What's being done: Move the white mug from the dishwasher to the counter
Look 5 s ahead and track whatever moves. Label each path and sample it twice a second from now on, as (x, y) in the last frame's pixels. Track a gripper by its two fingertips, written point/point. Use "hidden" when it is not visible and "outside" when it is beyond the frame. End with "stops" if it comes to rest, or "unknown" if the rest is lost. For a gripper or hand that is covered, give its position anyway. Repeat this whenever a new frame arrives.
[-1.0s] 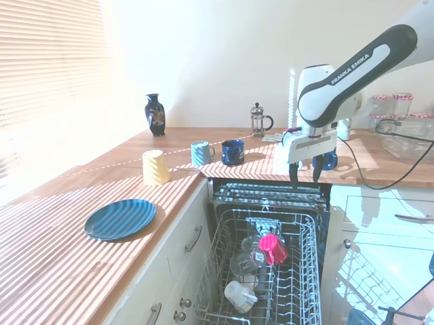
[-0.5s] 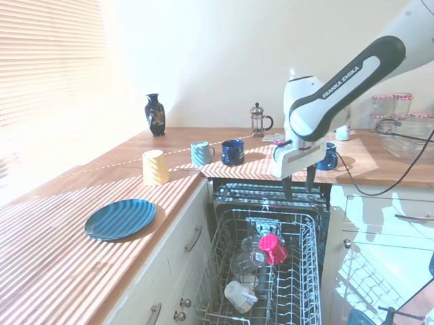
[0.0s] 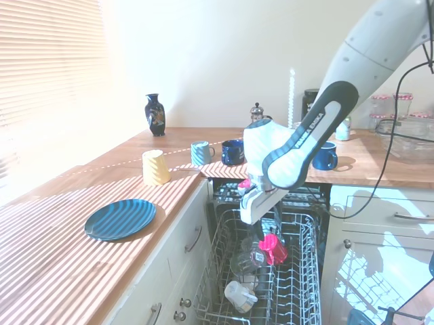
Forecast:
white mug: (240, 297) (240, 297) (240, 297) (240, 297) (240, 297) (240, 297) (240, 297) (236, 291) (237, 265) (246, 212) (253, 169)
robot gripper: (262, 240)/(279, 227) (240, 287)/(256, 267) (243, 302)/(256, 280) (245, 311)/(259, 288) (248, 312)/(261, 291) (251, 308)/(260, 295) (253, 308)/(258, 300) (249, 301)/(254, 294) (249, 275)/(254, 269) (257, 223)/(262, 218) (262, 181)/(267, 177)

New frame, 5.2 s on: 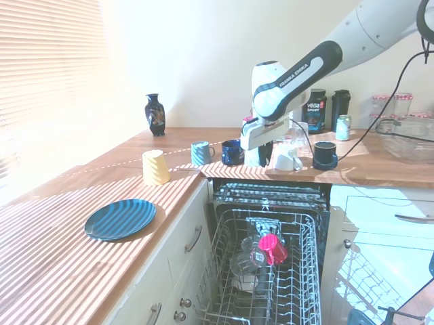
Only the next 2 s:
white mug: (255, 154) (259, 157) (263, 160) stops
robot gripper: (264, 167)/(268, 163) (268, 169)/(272, 165) (272, 172)/(276, 168) (272, 170)/(278, 166) (270, 166)/(279, 161)

